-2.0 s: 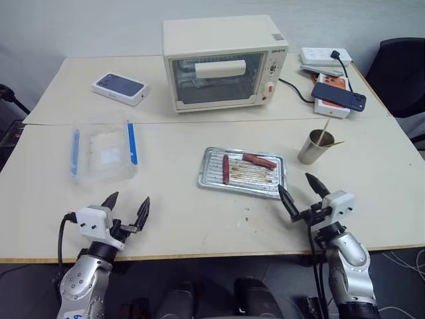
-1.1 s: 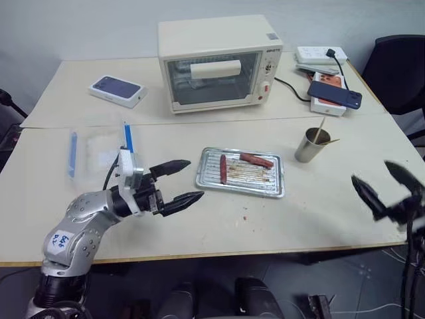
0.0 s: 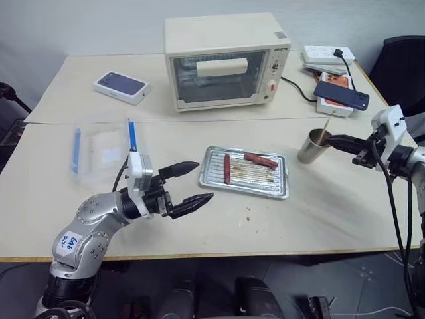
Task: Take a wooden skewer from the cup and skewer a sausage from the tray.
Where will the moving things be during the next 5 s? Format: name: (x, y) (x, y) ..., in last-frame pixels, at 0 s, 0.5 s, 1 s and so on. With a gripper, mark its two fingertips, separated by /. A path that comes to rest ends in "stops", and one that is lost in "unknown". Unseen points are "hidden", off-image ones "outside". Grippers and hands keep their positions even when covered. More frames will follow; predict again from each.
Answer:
wooden skewer: (325, 146) (351, 117) (250, 150) (242, 155) (245, 155) (193, 166) (164, 183) (173, 181) stops
left gripper: (200, 164)/(214, 194) (203, 165)/(215, 196) (225, 156)/(234, 188) (229, 157)/(235, 177) (230, 161)/(233, 167) (182, 174)/(184, 177) (156, 191)/(158, 193) (166, 188)/(168, 190) stops
right gripper: (327, 140)/(329, 138) (373, 101)/(375, 98) (274, 129)/(276, 126) (261, 141)/(263, 138) (257, 151)/(259, 147) (284, 183)/(290, 169) (288, 195)/(300, 173) (252, 167)/(262, 148) (243, 167)/(251, 152) (243, 167)/(248, 157) (244, 171)/(249, 159)

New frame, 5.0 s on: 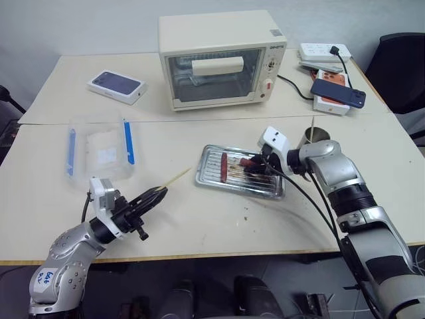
wooden skewer: (173, 179) (173, 179) (178, 185) (193, 190) (195, 191) (196, 191) (197, 191) stops
red sausage: (256, 165) (256, 167) (256, 171) (248, 183) stops
left gripper: (166, 187)/(168, 189) (166, 186)/(168, 189) (170, 189)/(172, 193) (192, 189)/(194, 195) (193, 189)/(195, 195) (194, 189)/(196, 195) (195, 189)/(197, 195) stops
right gripper: (244, 171)/(249, 159) (244, 169)/(249, 161) (246, 175)/(248, 167) (239, 190)/(240, 181) stops

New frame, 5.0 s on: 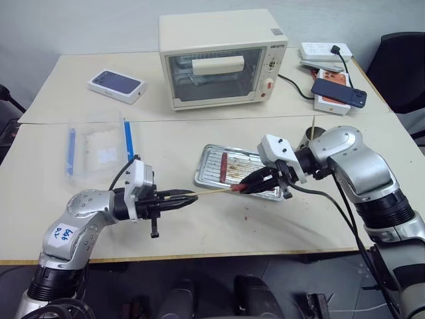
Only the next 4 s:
wooden skewer: (198, 193) (197, 193) (201, 195) (204, 193) (210, 193) (212, 191) (188, 172) (142, 144) (120, 147)
red sausage: (248, 186) (248, 186) (248, 186) (248, 186) (243, 188) (238, 187) (209, 164) (153, 131) (129, 134)
left gripper: (196, 192)/(199, 197) (195, 192)/(197, 197) (198, 194)/(201, 199) (201, 192)/(203, 197) (206, 191)/(209, 197) (207, 190)/(210, 195) (182, 177)/(185, 180) (133, 153)/(141, 156) (115, 145)/(132, 150)
right gripper: (240, 193)/(240, 183) (240, 193)/(240, 183) (240, 193)/(240, 183) (239, 193)/(240, 183) (234, 195)/(234, 184) (229, 194)/(229, 184) (239, 192)/(237, 168) (267, 179)/(272, 143) (275, 187)/(287, 152)

